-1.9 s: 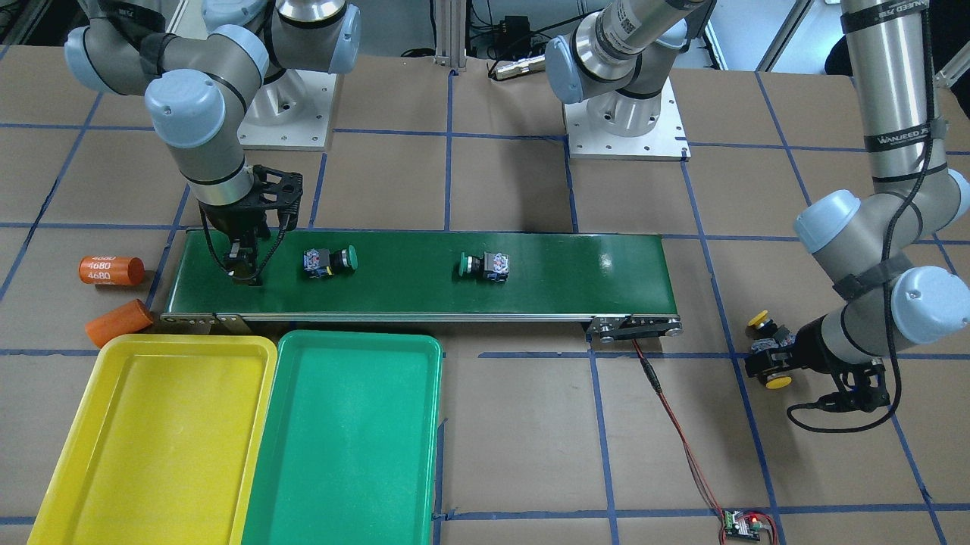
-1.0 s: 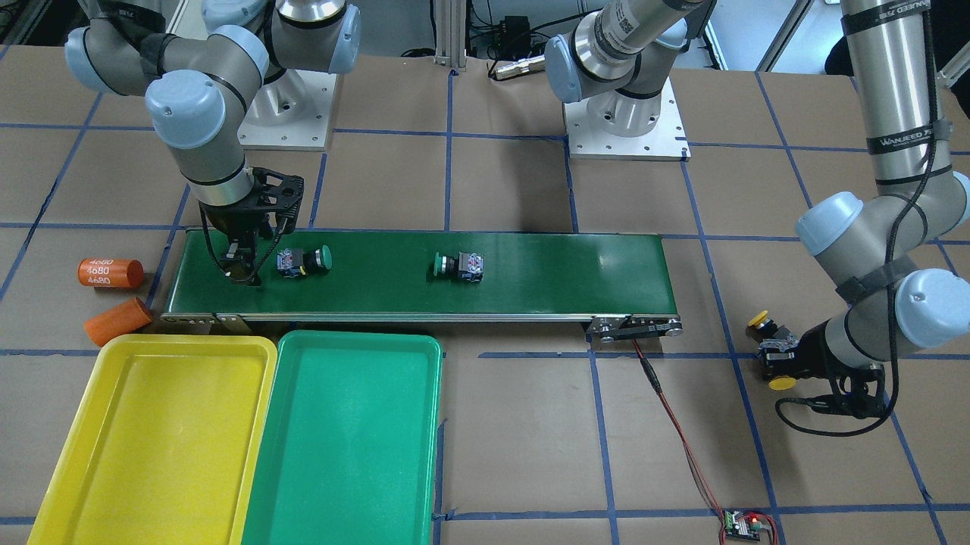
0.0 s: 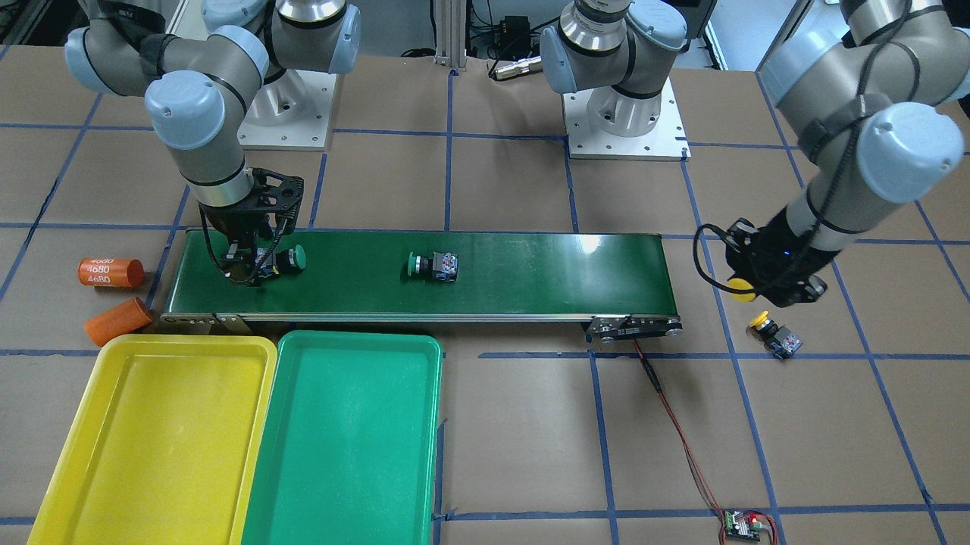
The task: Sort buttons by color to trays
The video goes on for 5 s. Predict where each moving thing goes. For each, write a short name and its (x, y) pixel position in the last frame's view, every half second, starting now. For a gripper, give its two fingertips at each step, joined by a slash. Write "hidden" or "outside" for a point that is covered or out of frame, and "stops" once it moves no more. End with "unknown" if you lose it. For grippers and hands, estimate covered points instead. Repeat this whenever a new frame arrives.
green push button: (279, 260) (267, 259) (257, 275) (249, 300) (250, 330) (310, 386) (358, 432) stops
green push button: (432, 266) (419, 266) (407, 266) (395, 265) (383, 265) (367, 265) (353, 265) (342, 265) (329, 265) (313, 265) (296, 265)
yellow push button: (750, 282) (658, 274) (614, 271) (599, 271) (585, 271) (570, 271) (556, 271) (547, 271) (535, 271) (519, 271) (502, 271)
robot's left gripper: (751, 297)/(733, 282) (638, 283)/(630, 266) (594, 283)/(593, 266) (579, 281)/(578, 265) (583, 294)/(580, 261) (646, 315)/(631, 267) (765, 333)/(750, 286) (814, 365)/(799, 320) (794, 376)/(781, 333) (804, 374)/(791, 331) (782, 366)/(773, 324)
robot's right gripper: (267, 236)/(255, 280) (267, 238)/(256, 279) (263, 253)/(257, 272) (250, 277)/(243, 297) (294, 352)/(290, 375) (349, 407)/(344, 433) (355, 393)/(346, 449) (326, 358)/(314, 414) (254, 288)/(242, 339) (238, 242)/(228, 289) (254, 234)/(245, 278)

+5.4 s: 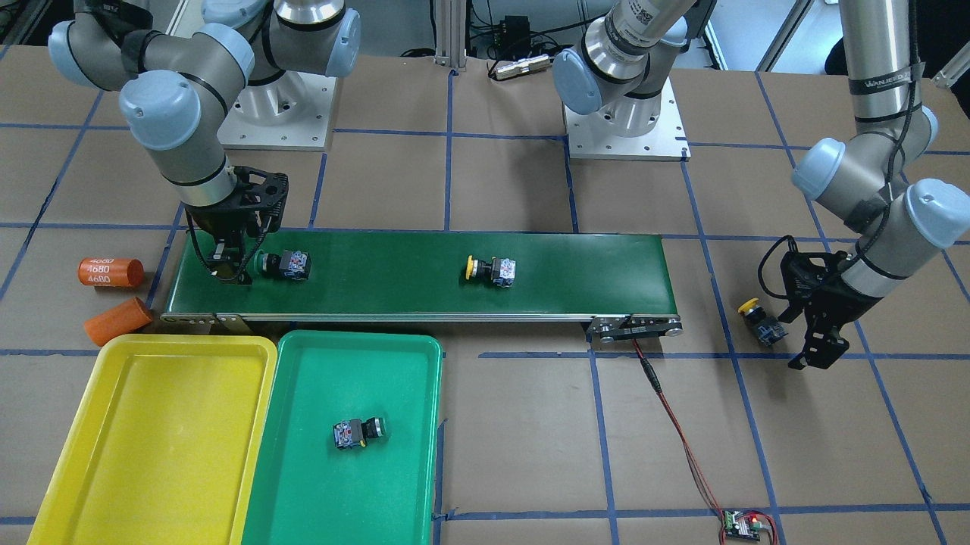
green push button: (283, 265) (272, 265) (264, 268) (289, 309) (314, 350) (333, 376) (348, 391) stops
yellow push button: (490, 271) (479, 271) (467, 271) (451, 271) (436, 271) (421, 271) (407, 271) (394, 270) (381, 270) (367, 269) (353, 269)
yellow push button: (762, 322) (760, 323) (758, 324) (756, 325) (755, 325) (755, 329) (755, 334) (750, 319) (742, 293) (689, 276) (635, 267)
robot's left gripper: (789, 365)/(779, 323) (784, 354)/(774, 312) (766, 340)/(758, 299) (769, 344)/(761, 304) (762, 347)/(755, 307) (753, 349)/(748, 316) (750, 346)/(747, 327) (759, 341)/(754, 321) (759, 306)/(751, 285) (667, 292)/(661, 270) (635, 282)/(630, 261)
robot's right gripper: (256, 236)/(246, 278) (258, 236)/(247, 278) (258, 237)/(248, 277) (255, 255)/(249, 274) (280, 316)/(273, 338) (345, 371)/(341, 394) (339, 357)/(330, 401) (286, 302)/(274, 354) (257, 243)/(243, 290) (266, 232)/(253, 277) (270, 231)/(259, 275)

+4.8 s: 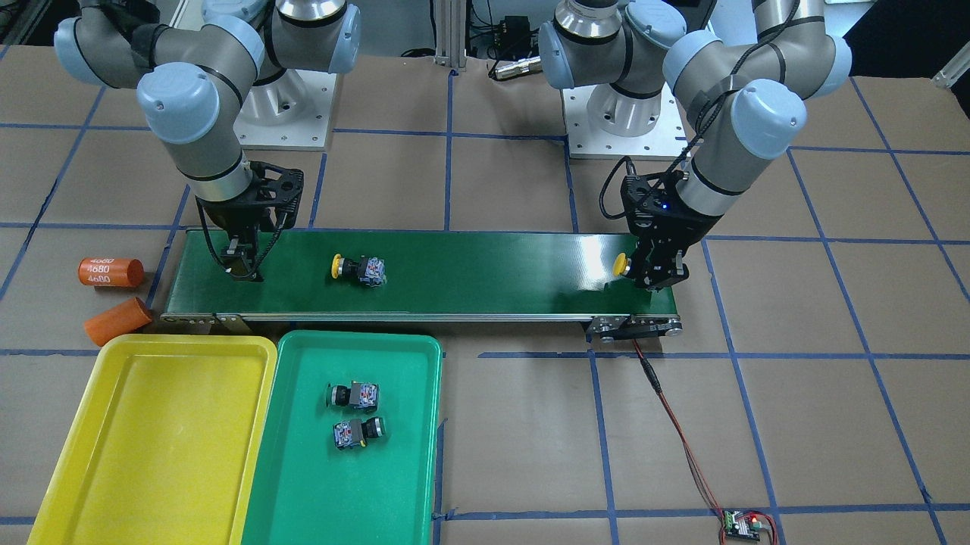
yellow push button: (358, 269) (344, 269) (331, 269) (318, 269) (304, 269) (291, 269) (280, 269) (270, 269) (246, 293) (210, 338) (183, 370)
yellow push button: (640, 268) (626, 265) (613, 262) (601, 262) (589, 263) (577, 263) (567, 263) (556, 263) (544, 263) (529, 263) (518, 263)
robot's left gripper: (639, 286)/(633, 264) (630, 276)/(622, 255) (626, 275)/(614, 244) (649, 280)/(625, 235) (685, 278)/(637, 237) (685, 246)/(622, 221) (698, 210)/(629, 194) (717, 186)/(646, 182) (719, 180)/(649, 177) (715, 167)/(644, 163) (717, 165)/(646, 163)
robot's right gripper: (269, 231)/(257, 275) (271, 233)/(260, 276) (270, 233)/(259, 276) (270, 233)/(259, 277) (270, 233)/(259, 277) (270, 233)/(258, 277) (270, 234)/(258, 277) (271, 236)/(259, 279) (266, 256)/(260, 275) (221, 309)/(213, 332) (181, 366)/(169, 392)

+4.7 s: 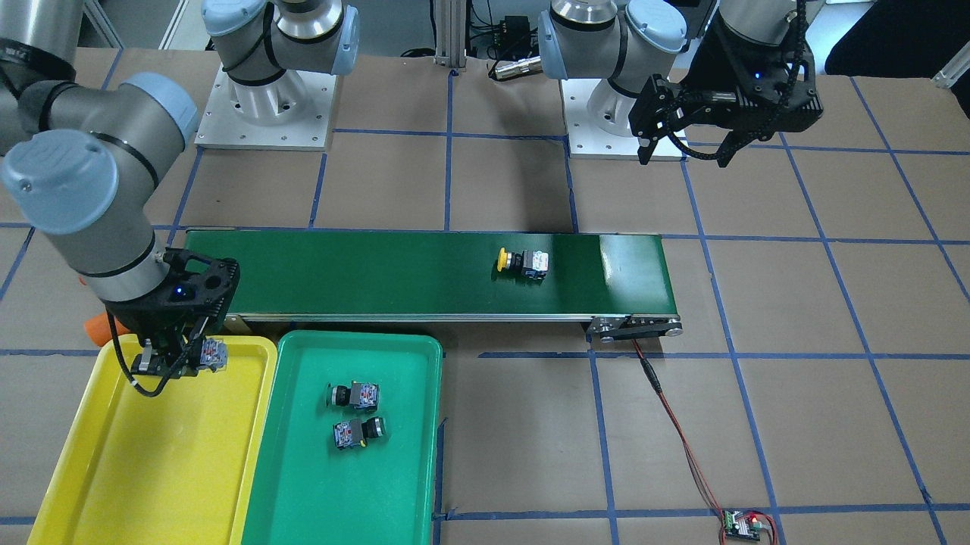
yellow push button: (196, 356) (175, 380) (182, 394) (189, 404) stops
yellow push button: (523, 263) (515, 263) (498, 263) (482, 263) (468, 263) (454, 263) (441, 263) (429, 262) (416, 262) (403, 262) (390, 262)
robot's left gripper: (715, 164)/(644, 161) (724, 167)/(652, 165) (709, 187)/(636, 185) (691, 189)/(619, 186) stops
robot's right gripper: (202, 341)/(192, 365) (177, 368)/(162, 402) (184, 347)/(157, 407) (228, 279)/(210, 334) (256, 218)/(246, 268) (267, 229)/(259, 277) (272, 243)/(264, 290) (274, 242)/(266, 287) stops

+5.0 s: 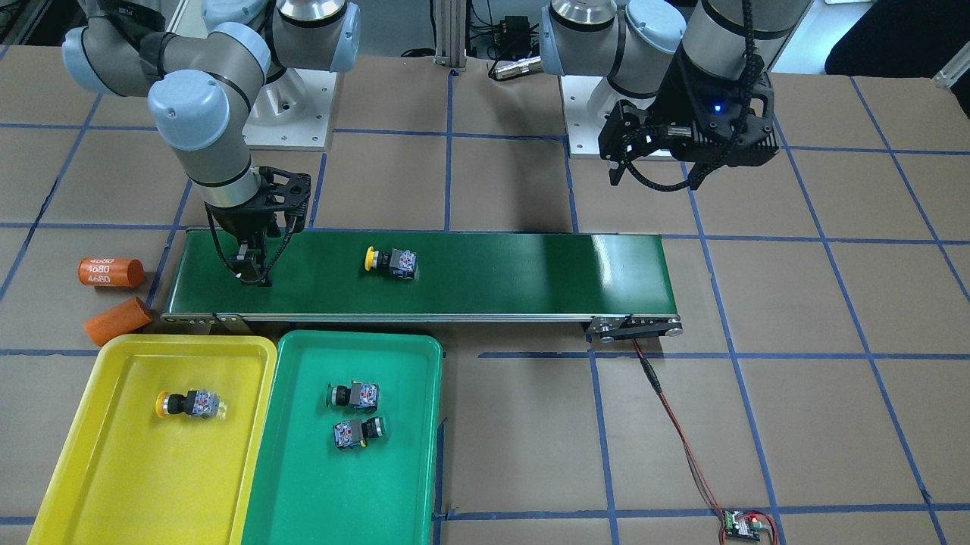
yellow push button: (391, 262) (376, 262) (361, 262) (349, 262) (336, 262) (324, 262) (311, 262) (299, 262) (288, 262) (273, 262) (264, 263)

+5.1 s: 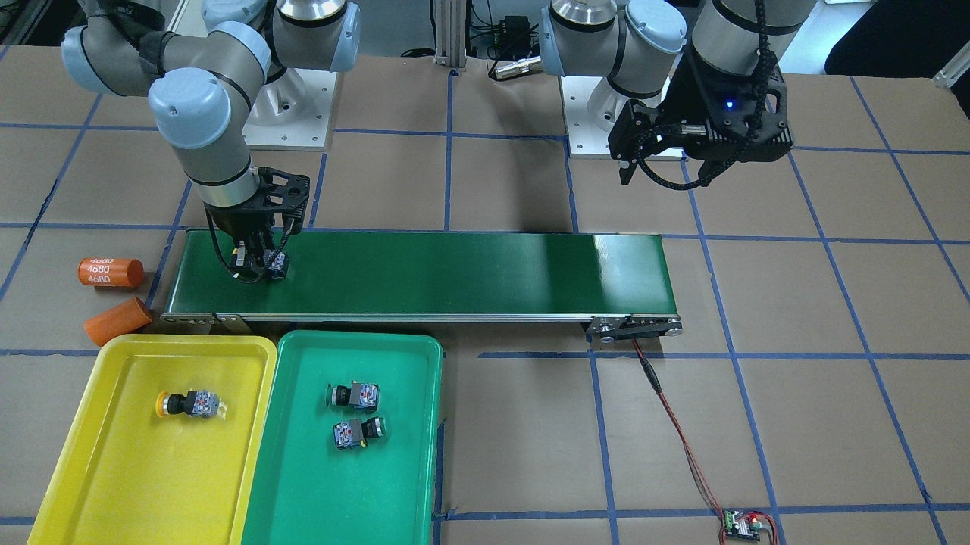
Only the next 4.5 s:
yellow push button: (262, 263) (219, 337) (176, 411) (170, 435) (174, 445) (178, 455) stops
robot's right gripper: (270, 252)/(266, 273) (238, 296)/(231, 319) (188, 387)/(178, 415) (180, 430)/(170, 459) (181, 390)/(160, 452) (193, 291)/(161, 354) (234, 175)/(180, 227) (249, 134)/(176, 171) (251, 136)/(167, 154) (249, 143)/(166, 145)

